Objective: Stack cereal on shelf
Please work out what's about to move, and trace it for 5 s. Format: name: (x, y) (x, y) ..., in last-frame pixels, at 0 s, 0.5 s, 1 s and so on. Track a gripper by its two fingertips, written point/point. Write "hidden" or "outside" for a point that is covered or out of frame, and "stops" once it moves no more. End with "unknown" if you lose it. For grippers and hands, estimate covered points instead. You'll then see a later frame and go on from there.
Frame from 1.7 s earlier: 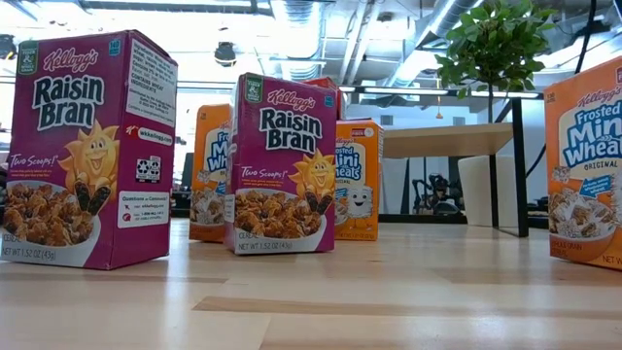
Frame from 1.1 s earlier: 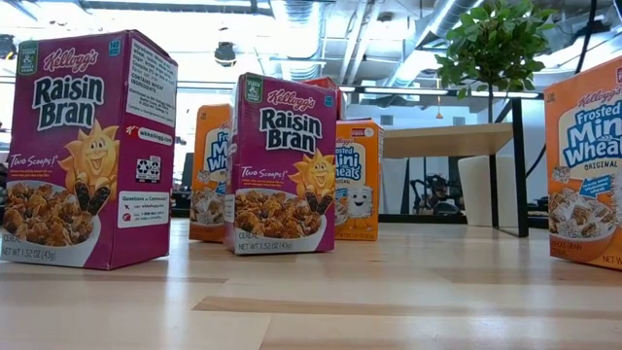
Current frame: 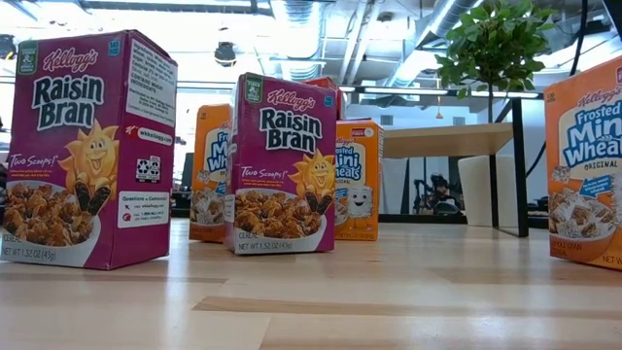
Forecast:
red Froot Loops cereal box: hidden hidden hidden hidden (316, 5) (315, 30) (314, 69) (313, 89) (312, 93) (311, 98) (311, 102)
robot's right gripper: outside outside outside outside outside outside/(337, 8) (310, 63)/(319, 70) (310, 76)/(319, 83) (304, 90)/(313, 96) (305, 92)/(313, 96) (306, 107)/(319, 113)

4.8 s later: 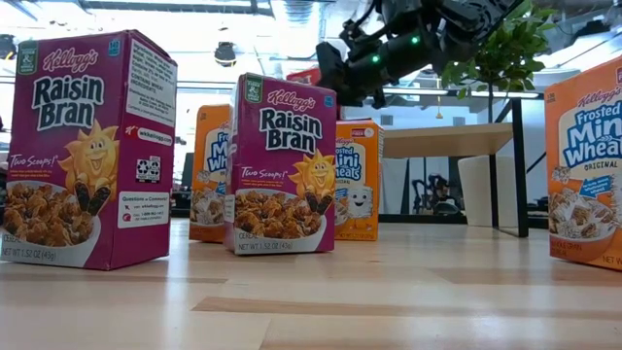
robot's left gripper: outside outside outside outside outside outside (296, 53)/(297, 53) (301, 106)/(301, 106) (293, 112)/(293, 112) (292, 110)/(292, 110) (283, 107)/(283, 107)
robot's right gripper: (305, 98)/(316, 104) (312, 113)/(328, 119) (325, 101)/(338, 107) (313, 105)/(318, 107) (313, 103)/(313, 103) (312, 101)/(314, 103) (310, 99)/(311, 100) (313, 106)/(314, 107) (322, 117)/(323, 117) (321, 117)/(323, 117) (342, 89)/(345, 93)

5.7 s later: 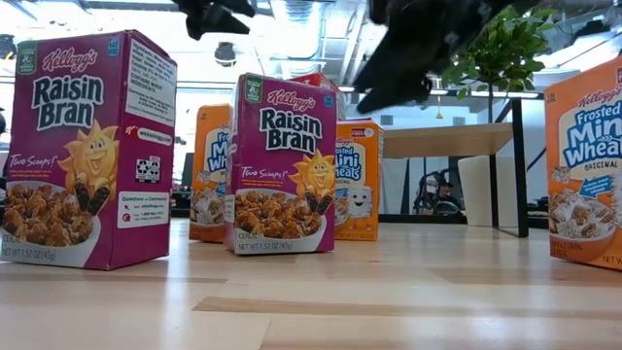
orange Mini-Wheats cereal box: (346, 180) (346, 180) (346, 180) (347, 176) (362, 124) (392, 77) (389, 87) (377, 103) stops
robot's left gripper: (249, 33)/(255, 18) (238, 46)/(242, 26) (236, 49)/(240, 29) (235, 50)/(240, 30) (235, 50)/(240, 30) (235, 50)/(240, 29) (234, 52)/(241, 31) (234, 53)/(241, 33) stops
robot's right gripper: (350, 91)/(355, 114) (346, 109)/(355, 127) (345, 131)/(354, 144) (347, 133)/(352, 140) (355, 81)/(359, 90) (396, 43)/(401, 48) (391, 66)/(394, 70) (377, 84)/(380, 88) (376, 87)/(380, 91) (375, 85)/(381, 92) (371, 63)/(378, 73)

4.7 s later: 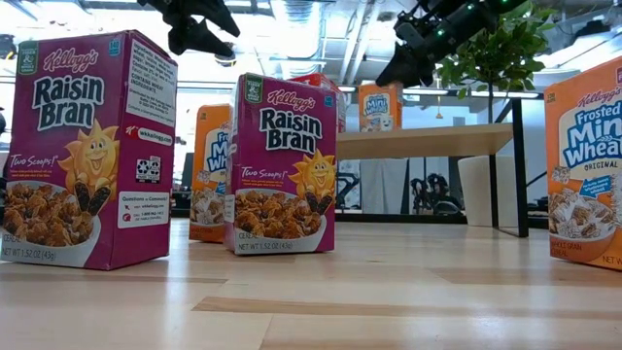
orange Mini-Wheats cereal box: (598, 165) (598, 165) (598, 165) (598, 165) (598, 165) (598, 165) (595, 162) (591, 156) (587, 150) (503, 117) (400, 77)
robot's left gripper: (232, 54)/(241, 37) (232, 55)/(240, 37) (232, 55)/(240, 37) (231, 56)/(240, 39) (231, 56)/(240, 39) (229, 58)/(237, 40) (221, 68)/(228, 50) (219, 69)/(226, 52) (218, 70)/(225, 53) stops
robot's right gripper: (374, 83)/(380, 92) (384, 57)/(390, 65) (408, 94)/(408, 95) (392, 107)/(393, 107) (451, 55)/(452, 59) outside/(607, 14) (606, 47)/outside (610, 82)/outside (584, 91)/(604, 105) (462, 61)/(471, 76) (385, 33)/(390, 43)

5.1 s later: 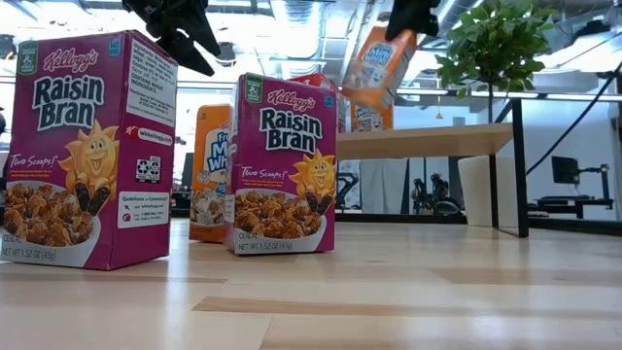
orange Mini-Wheats cereal box: (379, 69) (381, 84) (380, 93) (380, 98) (379, 99) (378, 99) (374, 100) (365, 101) stops
robot's left gripper: (214, 74)/(222, 56) (214, 74)/(222, 58) (214, 74)/(222, 58) (213, 75)/(222, 60) (213, 75)/(223, 61) (212, 76)/(223, 62) (212, 76)/(222, 63) (211, 76)/(221, 64) (200, 85)/(208, 70) stops
robot's right gripper: (385, 42)/(389, 51) (378, 74)/(379, 78) (377, 72)/(379, 77) (379, 65)/(381, 70) (412, 46)/(414, 50) (413, 75)/(413, 76) (395, 81)/(395, 81) (384, 79)/(385, 80) (360, 30)/(359, 36) (256, 79)/(264, 103) (232, 72)/(245, 95)

